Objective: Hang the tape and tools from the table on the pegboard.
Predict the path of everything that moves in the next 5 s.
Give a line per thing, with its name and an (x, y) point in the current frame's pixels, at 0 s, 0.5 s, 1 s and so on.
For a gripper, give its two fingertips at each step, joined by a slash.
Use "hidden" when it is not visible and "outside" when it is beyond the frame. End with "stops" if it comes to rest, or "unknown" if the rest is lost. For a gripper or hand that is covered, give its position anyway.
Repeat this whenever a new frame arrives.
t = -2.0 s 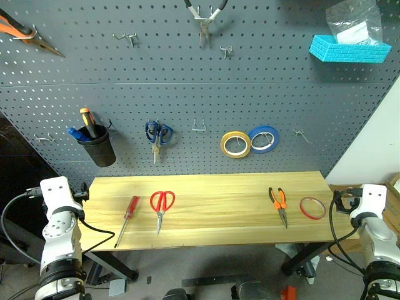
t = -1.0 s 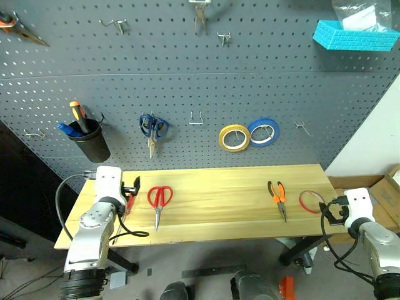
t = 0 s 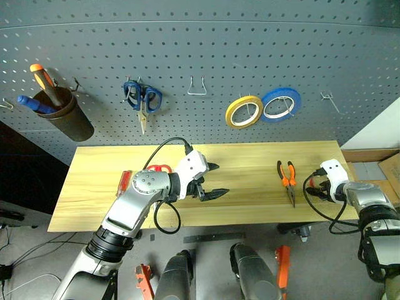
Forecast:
red tape roll: (322, 184) (324, 184) (350, 163) (337, 109) (327, 110) (324, 108) (321, 108) (322, 106) (323, 110) (328, 116) (330, 120)
orange and black pliers: (288, 180) (289, 181) (284, 178) (286, 178) (285, 177) (284, 177) (284, 176) (283, 169) (232, 109) (211, 49) (203, 40)
left gripper: (219, 166)/(229, 190) (228, 168)/(237, 194) (250, 150)/(259, 179) (249, 137)/(261, 165) (226, 144)/(235, 169) (212, 150)/(219, 175) (212, 152)/(218, 177) (192, 151)/(203, 172) (154, 142)/(171, 160) (142, 128)/(163, 146) (149, 120)/(170, 139)
right gripper: (307, 190)/(327, 181) (314, 191)/(320, 186) (334, 172)/(341, 170) (317, 119)/(324, 117) (291, 156)/(310, 151) (277, 177)/(298, 172) (279, 176)/(294, 174) (280, 171)/(287, 170) (229, 119)/(238, 117) (206, 66)/(217, 64) (199, 56)/(209, 54)

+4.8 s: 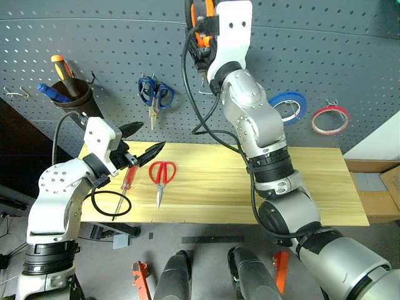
orange and black pliers: (202, 30) (205, 54) (205, 68) (205, 79) (211, 82) (210, 82) (210, 82) (211, 82) (212, 82) (210, 81) (208, 80)
red scissors: (161, 180) (161, 180) (161, 181) (161, 181) (164, 180) (164, 178) (161, 173) (152, 141) (149, 117) (153, 111) (155, 104)
left gripper: (144, 122)/(166, 141) (156, 116)/(176, 135) (148, 131)/(169, 146) (132, 167)/(157, 175) (141, 187)/(164, 193) (150, 185)/(164, 188) (154, 180)/(162, 181) (141, 148)/(152, 154) (134, 127)/(150, 137) (137, 124)/(157, 136) (134, 133)/(161, 147)
right gripper: (197, 49)/(208, 47) (201, 66)/(211, 64) (199, 103)/(217, 95) (191, 145)/(214, 133) (185, 176)/(204, 159) (186, 176)/(205, 157) (193, 169)/(211, 147) (198, 161)/(214, 132) (199, 157)/(214, 125) (199, 153)/(214, 123) (196, 155)/(212, 127)

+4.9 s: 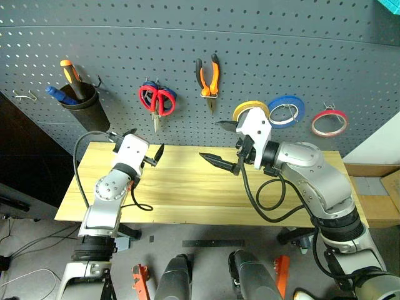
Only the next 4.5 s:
red tape roll: (329, 123) (332, 118) (333, 114) (332, 113) (334, 114) (335, 120) (335, 126) (332, 125) (324, 128) (311, 133)
orange and black pliers: (208, 81) (206, 76) (203, 71) (202, 70) (204, 69) (209, 74) (214, 80) (212, 80) (207, 88) (201, 102)
red scissors: (156, 105) (151, 101) (147, 97) (146, 97) (148, 96) (154, 99) (160, 102) (159, 102) (157, 110) (156, 122)
red screwdriver: (127, 189) (125, 187) (122, 186) (114, 184) (99, 171) (74, 101) (48, 31) (75, 68) (92, 94) (97, 110)
left gripper: (136, 128)/(164, 143) (123, 152)/(150, 161) (113, 172)/(136, 175) (112, 173)/(121, 174) (99, 160)/(108, 160) (66, 86)/(80, 86) (33, 12)/(52, 13) (24, 20)/(66, 18) (68, 71)/(112, 71) (150, 157)/(179, 162)
right gripper: (199, 152)/(214, 123) (186, 165)/(203, 142) (175, 174)/(193, 154) (174, 166)/(191, 143) (168, 157)/(183, 123) (162, 143)/(178, 107) (155, 129)/(173, 91) (155, 128)/(171, 89) (182, 145)/(199, 114) (227, 174)/(247, 156)

